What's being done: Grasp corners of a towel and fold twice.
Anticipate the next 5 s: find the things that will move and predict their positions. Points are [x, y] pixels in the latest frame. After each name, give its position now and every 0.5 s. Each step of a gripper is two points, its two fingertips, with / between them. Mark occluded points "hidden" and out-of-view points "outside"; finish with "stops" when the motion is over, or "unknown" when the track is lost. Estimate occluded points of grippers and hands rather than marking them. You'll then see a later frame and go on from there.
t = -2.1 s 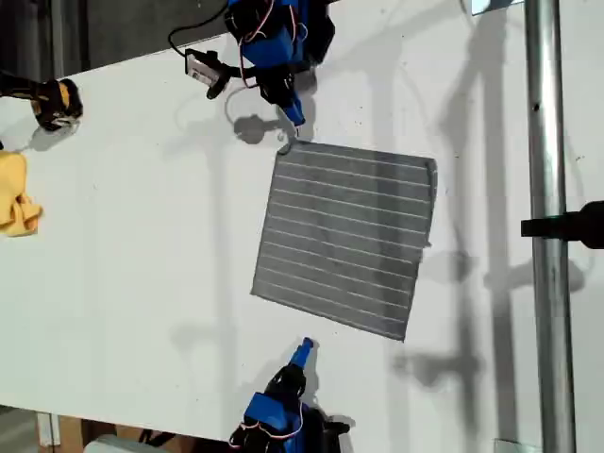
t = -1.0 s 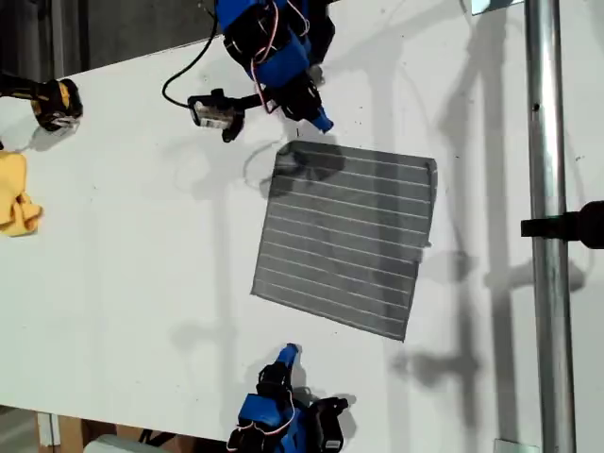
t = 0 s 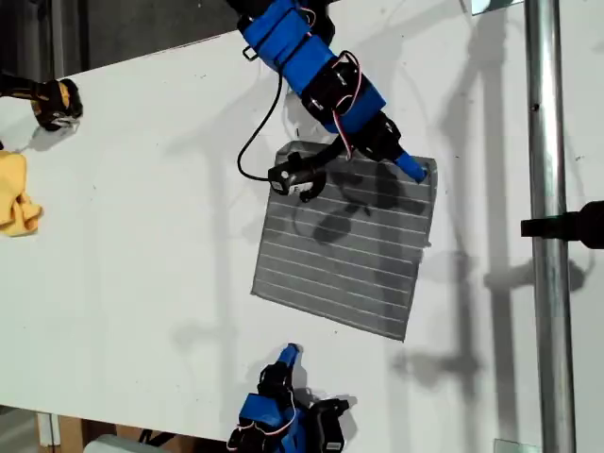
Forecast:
left gripper: [422, 179]/[420, 174] [432, 180]/[420, 172] [439, 180]/[424, 172] [433, 179]/[423, 174] [424, 178]/[421, 175] [423, 179]/[420, 176] stops
right gripper: [293, 345]/[295, 348] [293, 345]/[296, 348] [293, 344]/[296, 347] [293, 344]/[296, 347] [297, 344]/[300, 347] [320, 333]/[323, 337] [361, 317]/[364, 321] [384, 318]/[387, 324] [406, 317]/[404, 329] [411, 309]/[404, 332] [392, 306]/[393, 316]

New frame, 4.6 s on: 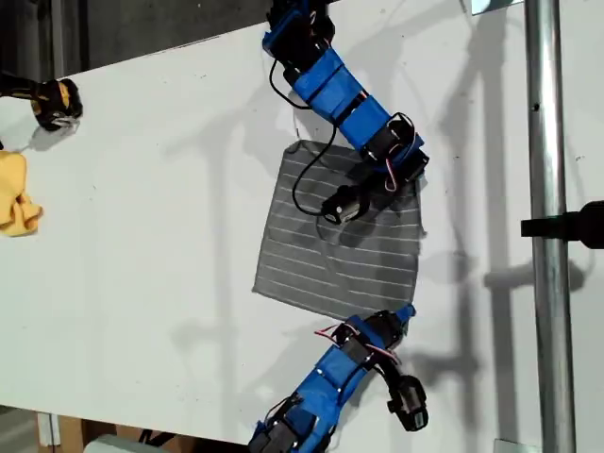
gray striped towel: [345, 237] [337, 232] [338, 231] [341, 230] [323, 228] [303, 225] [291, 224] [298, 224] stops
left gripper: [420, 179]/[417, 176] [419, 179]/[416, 176] [412, 173]/[412, 169] [404, 166]/[408, 161] [357, 164]/[361, 159] [307, 163]/[311, 158] [278, 162]/[282, 157] [305, 160]/[308, 156] [320, 159]/[322, 154] [319, 159]/[319, 151] [312, 154]/[309, 134]
right gripper: [412, 308]/[404, 331] [388, 306]/[390, 312] [382, 311]/[385, 315] [378, 316]/[382, 321] [338, 307]/[340, 312] [295, 298]/[296, 302] [269, 291]/[269, 296] [292, 295]/[292, 299] [307, 297]/[306, 302] [309, 298]/[308, 303] [306, 304]/[305, 310]

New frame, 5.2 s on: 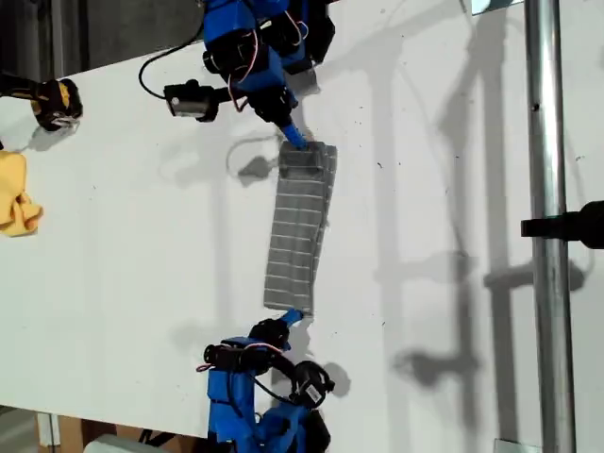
gray striped towel: [299, 227] [299, 227] [299, 227] [299, 227] [300, 225] [301, 193] [299, 179] [295, 199] [293, 213] [295, 217] [297, 221]
left gripper: [303, 146]/[297, 110] [306, 134]/[314, 107] [312, 148]/[316, 105] [298, 181]/[305, 138] [297, 180]/[301, 162] [296, 144]/[299, 137] [287, 139]/[290, 133] [274, 181]/[277, 175] [275, 218]/[278, 213] [286, 239]/[287, 229] [257, 236]/[258, 222]
right gripper: [299, 313]/[299, 318] [301, 338]/[300, 359] [302, 338]/[306, 352] stops

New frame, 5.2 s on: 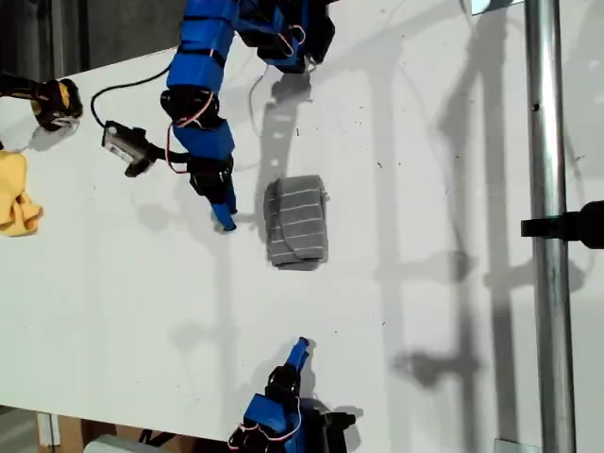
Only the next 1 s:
left gripper: [230, 228]/[234, 211] [270, 142]/[273, 131] [291, 126]/[293, 119]

